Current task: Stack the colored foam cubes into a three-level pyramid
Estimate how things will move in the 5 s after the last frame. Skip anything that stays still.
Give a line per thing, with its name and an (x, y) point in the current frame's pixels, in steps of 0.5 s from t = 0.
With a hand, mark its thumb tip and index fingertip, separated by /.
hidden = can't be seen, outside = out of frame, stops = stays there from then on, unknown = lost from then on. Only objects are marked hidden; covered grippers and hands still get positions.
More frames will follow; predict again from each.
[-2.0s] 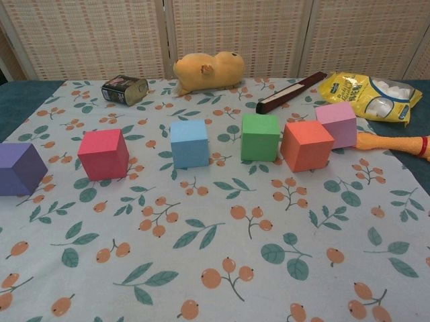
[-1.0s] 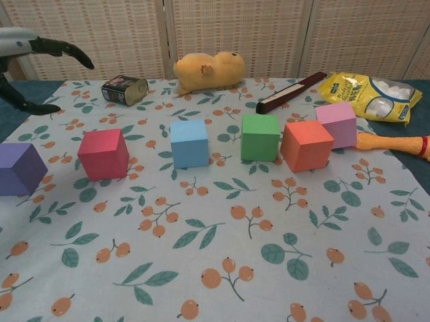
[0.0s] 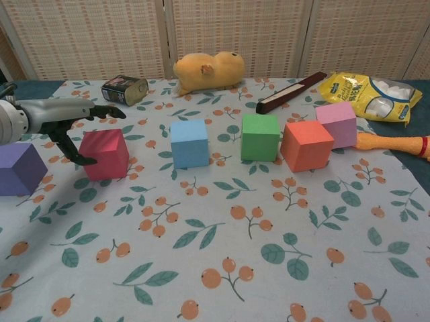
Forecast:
red foam cube: (103, 154) (103, 153) (109, 145) (136, 132) (149, 136) (153, 140) (155, 142) (155, 144) stops
left robot hand: (96, 162)/(125, 117) (100, 161)/(124, 123) (104, 154)/(127, 122) (130, 140)/(153, 109) (144, 144)/(167, 113) (149, 148)/(171, 117) (151, 150)/(173, 119) (153, 152)/(174, 121) stops

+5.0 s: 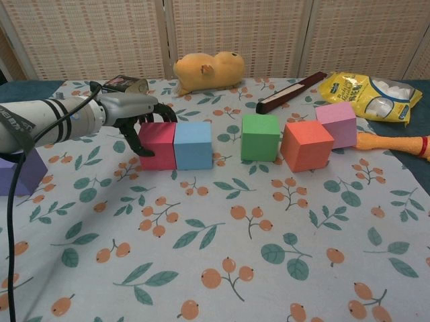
green foam cube: (260, 138) (260, 138) (260, 138) (260, 138) (260, 138) (260, 138) (260, 138) (260, 137) (258, 137) (249, 138) (240, 142)
left robot hand: (154, 154)/(177, 123) (157, 154)/(179, 123) (157, 157)/(181, 123) (153, 158)/(183, 121) (113, 121)/(140, 74) (29, 120)/(58, 70) (2, 141)/(35, 87) (0, 144)/(31, 92) stops
right robot hand: outside outside outside outside outside (394, 120)/(354, 50) (266, 129)/(243, 82) (256, 143)/(238, 104) (255, 144)/(239, 112) (247, 145)/(231, 116) (237, 150)/(221, 120)

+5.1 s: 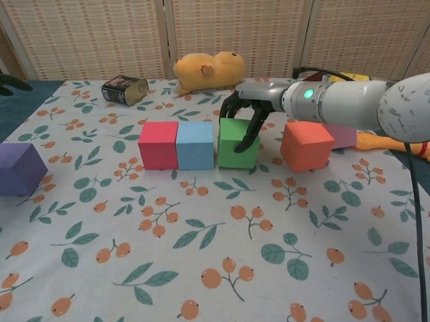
green foam cube: (239, 144) (235, 144) (233, 144) (231, 144) (229, 144) (229, 144) (229, 144) (229, 144) (229, 144) (227, 144) (223, 144)
left robot hand: (0, 146)/(32, 89) (0, 148)/(31, 91) (0, 148)/(32, 92) (0, 149)/(32, 93) (0, 149)/(32, 94) (0, 150)/(32, 94) (1, 151)/(34, 94) (3, 152)/(37, 94) (6, 155)/(41, 97) (6, 158)/(41, 100) (6, 160)/(42, 104)
right robot hand: (235, 151)/(220, 121) (232, 152)/(216, 123) (229, 153)/(214, 122) (226, 153)/(212, 121) (224, 153)/(210, 121) (224, 154)/(206, 116) (238, 145)/(215, 96) (265, 140)/(237, 87) (271, 159)/(242, 107) (262, 166)/(234, 114) (269, 155)/(240, 101)

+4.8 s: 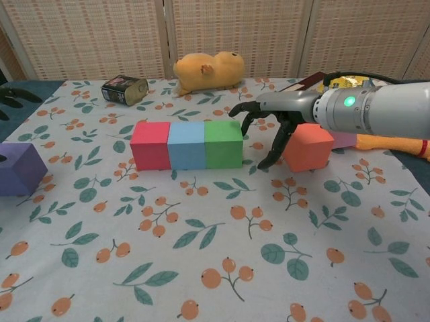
purple foam cube: (15, 169) (15, 169) (15, 169) (15, 169) (55, 125) (105, 94) (150, 97) (159, 110) (162, 112) (165, 114) (164, 115)
left robot hand: (7, 159)/(42, 101) (5, 161)/(42, 107) (0, 178)/(34, 129) (0, 180)/(31, 144) (45, 131)/(68, 97) (100, 97)/(117, 65) (150, 98)/(165, 69) (162, 111)/(177, 84) (165, 113)/(179, 86) (167, 116)/(182, 88) (167, 117)/(182, 90)
right robot hand: (258, 168)/(230, 115) (285, 137)/(255, 80) (363, 93)/(331, 22) (391, 95)/(358, 22) (415, 92)/(399, 24) (429, 91)/(424, 25) outside outside outside outside outside

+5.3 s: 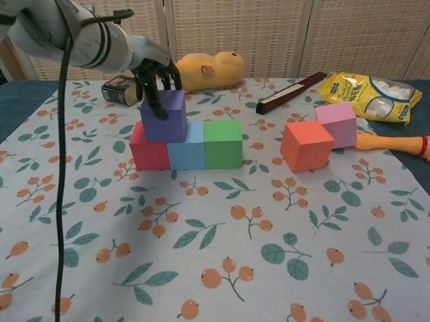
orange foam cube: (307, 146) (307, 146) (307, 146) (307, 146) (307, 146) (307, 146) (307, 146) (307, 146) (304, 142) (294, 120) (259, 104)
left robot hand: (167, 118)/(181, 91) (167, 119)/(182, 91) (166, 122)/(184, 87) (165, 119)/(185, 82) (152, 84)/(170, 40) (59, 102)/(80, 51) (9, 120)/(31, 67) (1, 127)/(23, 73) (0, 132)/(24, 77) (1, 142)/(28, 86) (2, 147)/(31, 90)
right robot hand: outside outside outside outside (429, 113)/(417, 41) (375, 141)/(345, 76) (334, 155)/(298, 105) (322, 156)/(289, 118) (317, 152)/(291, 119) (307, 130)/(283, 94) (271, 113)/(249, 78)

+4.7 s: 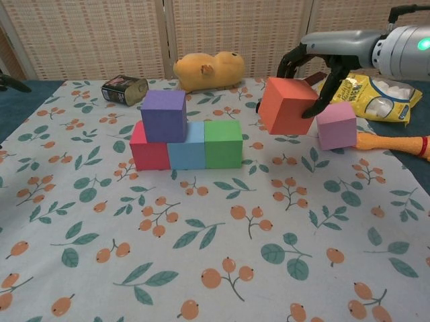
orange foam cube: (288, 106) (240, 103) (222, 110) (210, 112) (205, 113) stops
left robot hand: (1, 147)/(30, 91) (3, 148)/(32, 90) (0, 143)/(27, 85) (0, 142)/(27, 83) (0, 143)/(27, 85) (0, 144)/(27, 87) (0, 144)/(27, 87) (0, 145)/(26, 88) (0, 144)/(24, 87) (0, 143)/(24, 85) (0, 142)/(21, 83)
right robot hand: (302, 117)/(277, 79) (251, 111)/(230, 76) (230, 118)/(210, 85) (217, 119)/(199, 87) (212, 121)/(195, 88) (212, 123)/(196, 90) (212, 124)/(196, 91) (210, 124)/(196, 90) (210, 124)/(193, 85) (212, 117)/(193, 70) (235, 109)/(212, 58)

